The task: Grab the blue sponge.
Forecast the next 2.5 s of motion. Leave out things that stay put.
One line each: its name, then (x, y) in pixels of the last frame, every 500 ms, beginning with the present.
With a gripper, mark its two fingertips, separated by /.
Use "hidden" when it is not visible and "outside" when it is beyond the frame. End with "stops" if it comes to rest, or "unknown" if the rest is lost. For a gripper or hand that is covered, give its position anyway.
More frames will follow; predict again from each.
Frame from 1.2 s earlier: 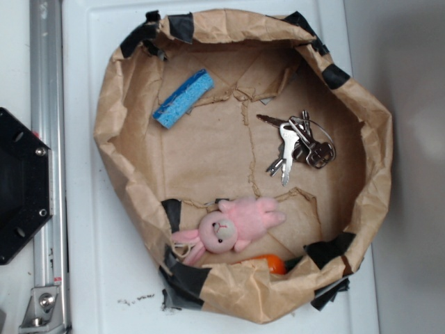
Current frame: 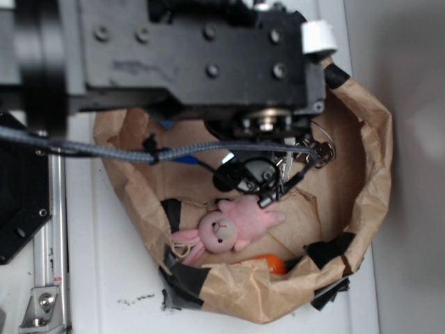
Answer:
black robot gripper: (233, 125)/(233, 63) (207, 127)/(201, 71) (194, 124)/(182, 73) (193, 120)/(179, 76) (189, 116)/(175, 81) (185, 113)/(171, 85)

